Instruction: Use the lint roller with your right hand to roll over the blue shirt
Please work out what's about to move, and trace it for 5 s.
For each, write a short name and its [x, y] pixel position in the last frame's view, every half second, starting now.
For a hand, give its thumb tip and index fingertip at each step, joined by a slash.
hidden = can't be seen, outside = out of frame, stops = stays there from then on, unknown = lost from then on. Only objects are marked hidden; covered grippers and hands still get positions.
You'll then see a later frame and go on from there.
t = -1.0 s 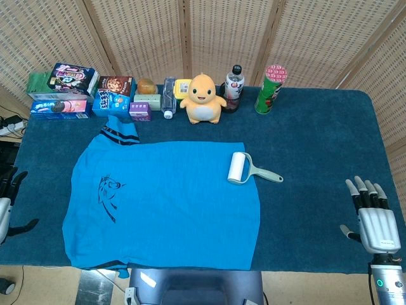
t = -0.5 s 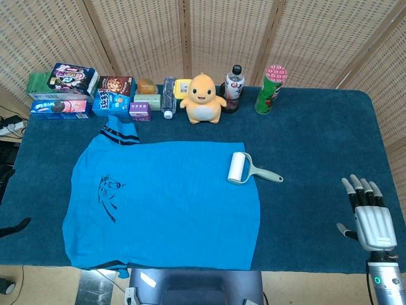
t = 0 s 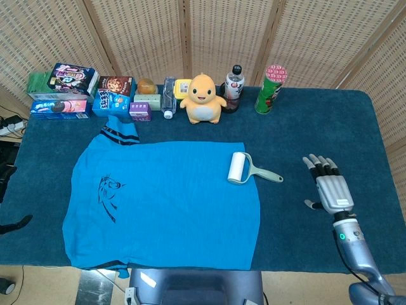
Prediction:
pale green lint roller: [250, 170] [250, 170] [250, 170] [250, 170] [249, 170] [248, 170] [248, 168] [243, 168] [228, 172] [215, 175] [191, 176]
right robot hand: [306, 201]/[304, 158] [281, 189]/[278, 148] [269, 187]/[264, 154] [264, 188]/[260, 163] [262, 186]/[260, 167] [260, 181]/[258, 167] [262, 178]/[258, 165] [259, 177]/[253, 163] [249, 172]/[238, 164] [235, 160]/[223, 163] [204, 160]/[192, 163]

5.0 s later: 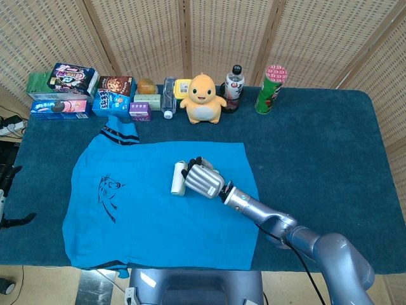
pale green lint roller: [191, 176] [192, 178] [212, 176] [230, 175] [217, 182] [200, 194] [206, 194] [236, 178] [254, 164] [280, 156] [279, 161]
left robot hand: [36, 214]/[22, 167] [34, 214]/[20, 167] [37, 215]/[23, 168] [39, 216]/[25, 169] [38, 217]/[25, 169] [38, 217]/[24, 169] [38, 217]/[25, 170] [41, 219]/[30, 171] [42, 220]/[31, 172] [44, 222]/[35, 174] [42, 224]/[34, 175]
right robot hand: [204, 160]/[192, 163] [202, 163]/[192, 166] [224, 160]/[214, 163] [244, 158]/[233, 161] [232, 167]/[221, 170] [213, 179]/[203, 182] [219, 177]/[209, 180] [251, 162]/[240, 164] [268, 146]/[258, 148] [292, 135]/[281, 136] [293, 156]/[280, 136]

